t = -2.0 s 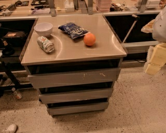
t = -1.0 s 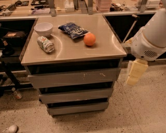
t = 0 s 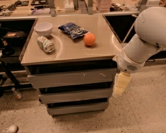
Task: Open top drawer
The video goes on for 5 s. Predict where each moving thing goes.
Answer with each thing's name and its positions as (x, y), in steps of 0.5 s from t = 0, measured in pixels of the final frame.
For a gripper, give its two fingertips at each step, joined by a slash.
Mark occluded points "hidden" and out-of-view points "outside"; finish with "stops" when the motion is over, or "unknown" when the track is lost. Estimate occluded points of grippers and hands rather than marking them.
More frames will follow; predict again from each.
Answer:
gray drawer: (74, 69) (74, 69) (74, 69) (74, 69) (74, 69) (74, 69) (74, 69) (74, 69) (74, 72) (74, 77) (74, 81)
robot gripper: (116, 96)/(113, 59) (105, 100)/(105, 66) (96, 100)/(99, 70) (93, 96)/(95, 69) (91, 91)/(95, 66) (91, 93)/(94, 68) (90, 95)/(93, 71) (90, 96)/(93, 72) (90, 98)/(93, 74) (93, 105)/(94, 77) (95, 110)/(96, 80)

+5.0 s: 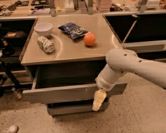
gray drawer: (74, 81) (74, 81) (74, 81) (75, 82) (75, 84) (75, 87) (75, 88) (75, 88) (75, 88) (75, 88) (75, 90)
robot gripper: (95, 110)/(96, 80) (94, 109)/(94, 80) (92, 109)/(92, 81) (93, 112)/(92, 83) (97, 119)/(95, 85) (98, 122)/(96, 88) (102, 129)/(99, 91) (100, 123)/(97, 87) (98, 118)/(94, 85) (96, 122)/(93, 90) (98, 126)/(95, 92)

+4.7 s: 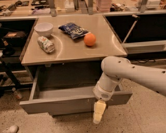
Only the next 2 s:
gray drawer: (75, 89) (75, 91) (75, 92) (75, 94) (75, 96)
robot gripper: (96, 123)/(94, 90) (98, 127)/(96, 94) (100, 131)/(98, 95) (102, 132)/(100, 97) (104, 132)/(102, 99)

